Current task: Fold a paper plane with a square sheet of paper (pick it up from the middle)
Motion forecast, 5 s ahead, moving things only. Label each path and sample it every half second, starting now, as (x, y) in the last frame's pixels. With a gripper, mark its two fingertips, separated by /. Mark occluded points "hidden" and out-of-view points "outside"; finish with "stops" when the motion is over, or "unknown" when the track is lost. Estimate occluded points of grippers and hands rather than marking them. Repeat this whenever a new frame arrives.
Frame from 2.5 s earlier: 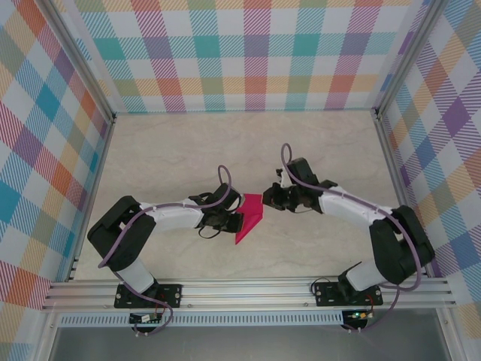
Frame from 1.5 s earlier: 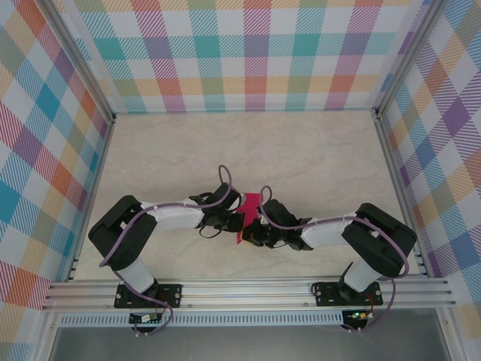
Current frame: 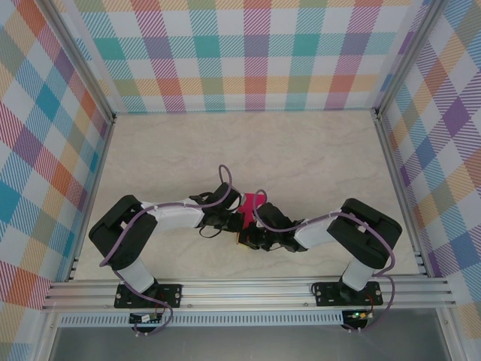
robot's right gripper: (238, 241)/(238, 241) (243, 234)/(243, 234) (246, 231)/(246, 231) (248, 231)/(248, 231) (252, 225)/(252, 225) (256, 218)/(256, 218) (258, 220)/(258, 220) (259, 211)/(259, 211) (262, 214)/(262, 214) (263, 210)/(263, 210) (264, 209)/(264, 209)

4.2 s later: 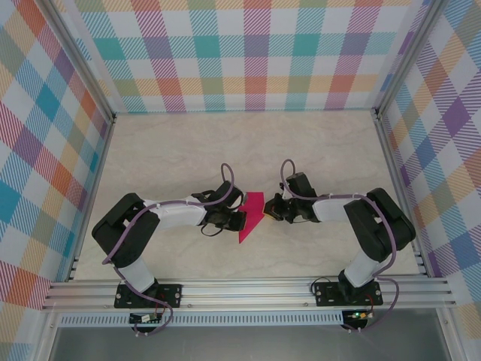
robot's left gripper: (241, 225)/(242, 225) (241, 225)/(242, 225) (241, 225)/(241, 225) (239, 224)/(242, 225) (237, 216)/(239, 217) (240, 222)/(240, 222) stops
robot's right gripper: (263, 212)/(263, 212) (262, 211)/(262, 211) (262, 208)/(262, 208) (260, 214)/(260, 214) (260, 214)/(260, 214) (260, 213)/(260, 213) (258, 216)/(258, 216) (240, 233)/(240, 233) (238, 237)/(238, 237) stops

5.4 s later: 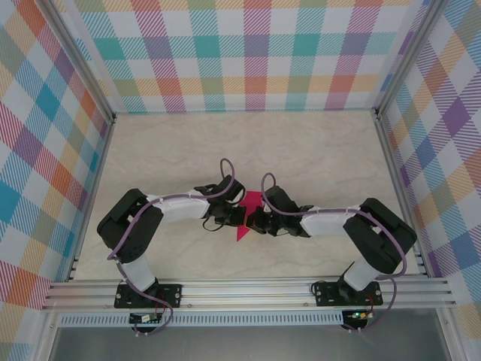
robot's right gripper: (246, 225)/(246, 225) (247, 228)/(247, 228) (253, 221)/(253, 221) (258, 215)/(258, 215) (260, 214)/(260, 214) (262, 213)/(262, 213) (263, 210)/(268, 213) (259, 212)/(265, 217) (258, 212)/(264, 217) (256, 212)/(261, 217) (251, 212)/(255, 215)

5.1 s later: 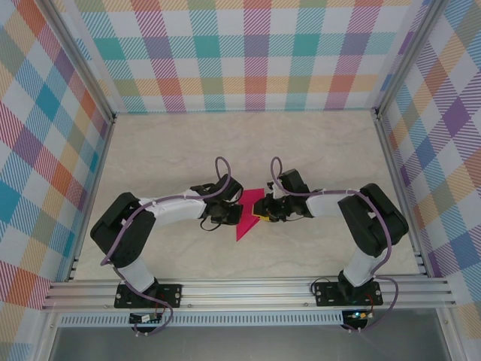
robot's left gripper: (236, 219)/(236, 219) (233, 217)/(238, 218) (239, 229)/(249, 231) (239, 227)/(248, 229) (239, 228)/(249, 230) (238, 229)/(247, 231) (240, 228)/(244, 229) (241, 228)/(242, 228) stops
robot's right gripper: (252, 213)/(256, 215) (253, 214)/(253, 214) (253, 214)/(253, 214) (253, 214)/(253, 214) (253, 214)/(253, 214) (252, 213)/(252, 213) (252, 213)/(252, 213) (252, 212)/(252, 213) (255, 200)/(261, 204) (255, 207)/(258, 209) (246, 214)/(247, 215)

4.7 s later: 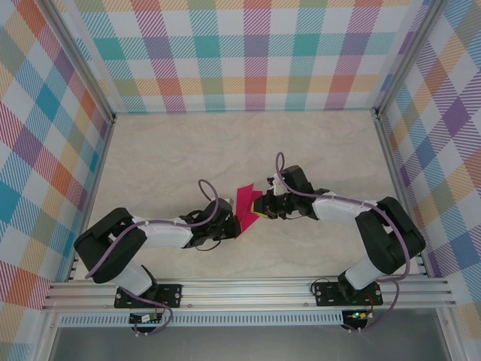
robot's right gripper: (251, 210)/(253, 211) (242, 210)/(243, 211) (241, 209)/(242, 209) (241, 209)/(243, 210) (243, 208)/(245, 209) (243, 209)/(246, 211) (244, 211)/(246, 213) stops

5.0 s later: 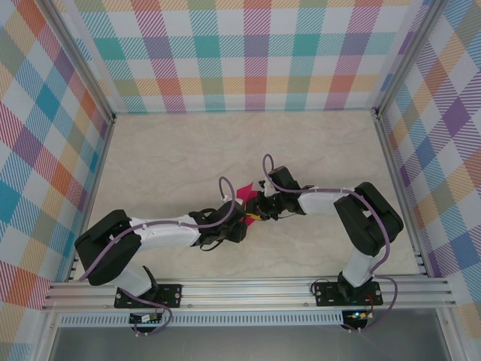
robot's left gripper: (232, 226)/(242, 229) (231, 226)/(239, 228) (236, 225)/(239, 226) (241, 225)/(241, 225) (243, 226)/(243, 226) (242, 227)/(242, 227) (241, 229)/(241, 229) stops

